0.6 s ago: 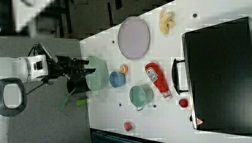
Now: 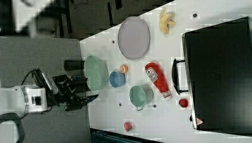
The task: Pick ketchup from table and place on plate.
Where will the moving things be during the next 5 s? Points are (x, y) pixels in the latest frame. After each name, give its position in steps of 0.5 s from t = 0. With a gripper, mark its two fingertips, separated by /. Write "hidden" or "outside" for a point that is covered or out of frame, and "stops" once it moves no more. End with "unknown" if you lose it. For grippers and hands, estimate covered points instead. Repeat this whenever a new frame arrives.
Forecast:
red ketchup bottle: (158, 80) (158, 80) (158, 80) (158, 80) (157, 79) (156, 79) (151, 79) (143, 74) (130, 58) (119, 42) (126, 39)
robot gripper: (88, 79)/(98, 95) (109, 78)/(118, 89) (131, 76)/(137, 82) (148, 75)/(152, 78) (154, 77)/(158, 79) (159, 78)/(163, 80) (156, 78)/(160, 80) (148, 73)/(152, 76) (135, 57)/(139, 59) (124, 41)/(127, 44) (131, 38)/(134, 41)

